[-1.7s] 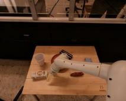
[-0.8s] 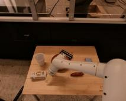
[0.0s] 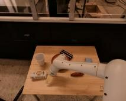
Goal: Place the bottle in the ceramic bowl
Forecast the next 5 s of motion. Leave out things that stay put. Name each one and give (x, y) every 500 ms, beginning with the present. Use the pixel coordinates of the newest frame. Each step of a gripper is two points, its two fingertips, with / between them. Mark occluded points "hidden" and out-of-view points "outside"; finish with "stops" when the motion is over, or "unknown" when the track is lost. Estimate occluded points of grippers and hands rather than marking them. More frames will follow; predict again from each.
white labelled bottle: (41, 75) (40, 76) (39, 76) (39, 76) (37, 77) (36, 77) stops
robot's right gripper: (46, 83)/(48, 72) (47, 81)/(48, 75) (46, 83)/(49, 72) (49, 79)/(51, 74) (45, 83)/(48, 72) (51, 80)/(53, 72) (49, 81)/(52, 70) (47, 80)/(51, 69) (44, 80)/(48, 69) (43, 80)/(47, 69) (42, 79)/(46, 69)

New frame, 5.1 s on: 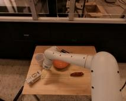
robot's right gripper: (42, 79)/(45, 69) (40, 79)/(44, 68) (37, 79)/(42, 68) (37, 78)/(41, 68) (36, 79)/(40, 69) (35, 80)/(40, 69) (35, 80)/(40, 70) (35, 80)/(40, 70) (35, 81)/(40, 71) (36, 80)/(40, 73) (38, 77)/(39, 76)

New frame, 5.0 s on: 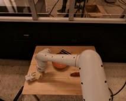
white labelled bottle: (35, 76) (35, 76) (34, 76) (34, 76) (33, 76) (32, 76) (32, 75) (33, 74) (35, 71) (41, 67) (47, 63)
robot's right gripper: (38, 77)/(39, 76) (38, 77)/(38, 76) (38, 77)/(38, 76) (37, 78)/(38, 77) (37, 78)/(37, 77) (37, 78)/(37, 77) (36, 77)/(36, 76) (36, 75)/(37, 75) (40, 72)/(41, 72) (47, 68)/(47, 67) (52, 65)/(53, 64)

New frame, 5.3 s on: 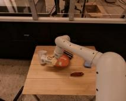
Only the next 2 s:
white labelled bottle: (51, 61) (55, 59) (58, 58) (58, 57) (58, 57)
white paper cup: (42, 57) (44, 54) stops
robot's right gripper: (54, 63)/(54, 63) (58, 62)/(59, 61) (61, 61)/(61, 60) (61, 61)/(62, 60) (62, 60)/(62, 60)

